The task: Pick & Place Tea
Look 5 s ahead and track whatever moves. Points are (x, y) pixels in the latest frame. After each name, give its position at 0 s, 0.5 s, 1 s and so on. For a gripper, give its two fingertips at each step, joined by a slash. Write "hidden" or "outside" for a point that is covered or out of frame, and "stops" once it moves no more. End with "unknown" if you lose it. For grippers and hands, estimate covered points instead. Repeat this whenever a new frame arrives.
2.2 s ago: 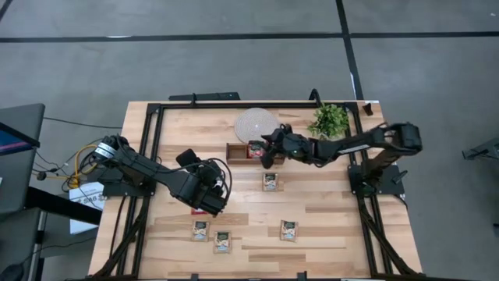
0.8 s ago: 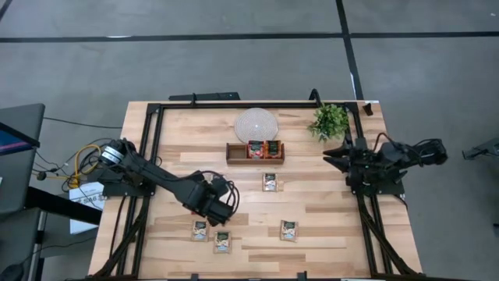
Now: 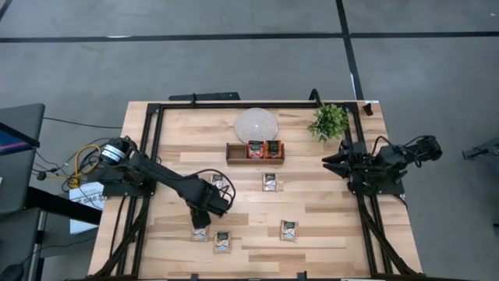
red tea packet: hidden hidden hidden (200, 205) (200, 205) (201, 203) (203, 199) (216, 188) (248, 175) (270, 174) (272, 173)
robot's left gripper: (195, 201)/(197, 209) (199, 194)/(201, 203) (201, 188)/(202, 196) (199, 190)/(200, 198) (200, 192)/(201, 198) (200, 195)/(200, 195) (197, 194)/(197, 194) (213, 176)/(213, 176) (245, 163)/(245, 163) (271, 158)/(271, 158) (271, 156)/(271, 156)
robot's right gripper: (323, 165)/(322, 161) (323, 167)/(322, 163) (323, 167)/(322, 162) (323, 165)/(322, 160) (323, 165)/(322, 160) (323, 165)/(322, 160) (323, 165)/(322, 161) (323, 163)/(322, 159) (305, 172)/(305, 166) (287, 166)/(288, 158) (276, 163)/(277, 155)

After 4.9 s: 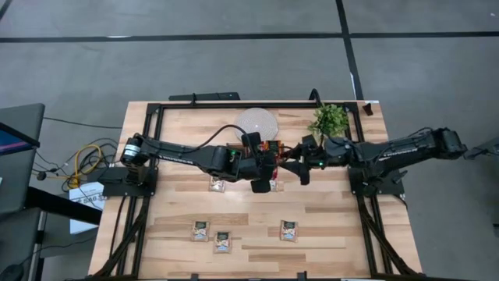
red tea packet: (272, 173) (272, 173) (272, 172) (274, 171) (276, 169) (273, 163) (265, 155) (255, 149) (253, 147) stops
robot's left gripper: (271, 156)/(271, 156) (265, 156)/(265, 156) (267, 156)/(267, 156) (269, 158)/(269, 158) (270, 161)/(270, 161) (267, 156)/(267, 159) (224, 143)/(226, 149) (190, 148)/(195, 153) (184, 151)/(188, 155) (180, 151)/(183, 155) (180, 152)/(183, 157)
robot's right gripper: (278, 164)/(279, 155) (274, 164)/(275, 156) (272, 163)/(273, 155) (272, 162)/(272, 157) (272, 159)/(272, 159) (272, 157)/(272, 157) (265, 148)/(265, 148) (256, 141)/(256, 141) (255, 140)/(255, 140) (250, 139)/(250, 139) (251, 140)/(251, 140)

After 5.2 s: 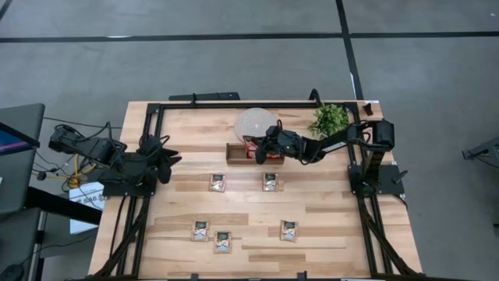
robot's right gripper: (251, 139)/(251, 139) (251, 140)/(253, 138) (254, 140)/(256, 138) (253, 138)/(253, 137) (255, 143)/(255, 143) (257, 145)/(257, 145) (257, 146)/(257, 146) (265, 152)/(265, 152) (300, 206)/(300, 206) (299, 224)/(299, 216) (296, 224)/(296, 215)

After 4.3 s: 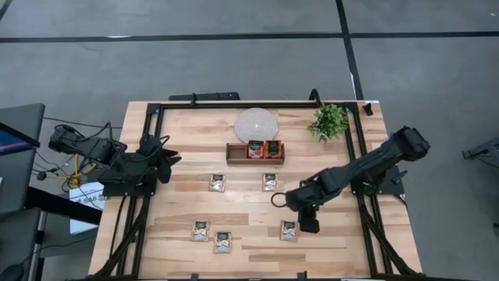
beige tea packet: (289, 230) (289, 230) (289, 230) (289, 230) (289, 230) (288, 229) hidden hidden hidden (237, 151) (236, 152)
robot's left gripper: (180, 153)/(183, 158) (181, 155)/(184, 159) (182, 156)/(185, 161) (182, 156)/(185, 161) (182, 157)/(185, 162) (182, 157)/(185, 162) (182, 157)/(185, 162) (186, 157)/(189, 161) (193, 157)/(196, 162) (215, 155)/(217, 160) (238, 152)/(240, 157)
robot's right gripper: (301, 218)/(301, 213) (297, 223)/(298, 214) (295, 224)/(295, 216) (293, 228)/(293, 221) (293, 229)/(293, 222) (293, 226)/(293, 224) (292, 221)/(292, 221) (280, 199)/(280, 199) (263, 163)/(263, 163) (246, 147)/(246, 147) (243, 151)/(243, 151)

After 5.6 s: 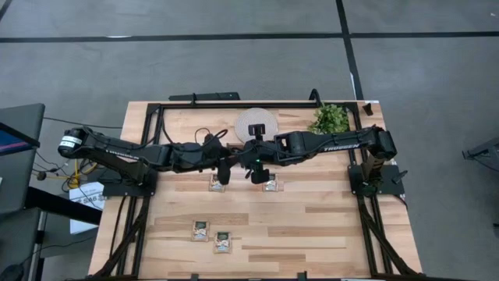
robot's left gripper: (240, 151)/(243, 157) (239, 148)/(241, 151) (240, 150)/(240, 150) (236, 148)/(236, 148) (246, 147)/(246, 147) (239, 145)/(239, 145) (239, 144)/(239, 144) (239, 141)/(239, 141) stops
robot's right gripper: (244, 152)/(244, 152) (244, 152)/(244, 152) (244, 152)/(244, 152) (267, 155)/(266, 149) (288, 156)/(288, 153) (301, 159)/(301, 156) (295, 160)/(296, 158) stops

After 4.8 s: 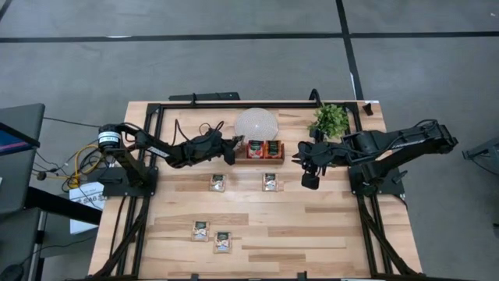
robot's left gripper: (238, 141)/(239, 141) (236, 138)/(239, 140) (240, 164)/(241, 167) (240, 163)/(242, 166) (244, 163)/(246, 167) (242, 161)/(243, 164) (241, 155)/(243, 159) (240, 142)/(242, 145) (241, 160)/(242, 164) (240, 162)/(241, 166) (238, 154)/(240, 158)

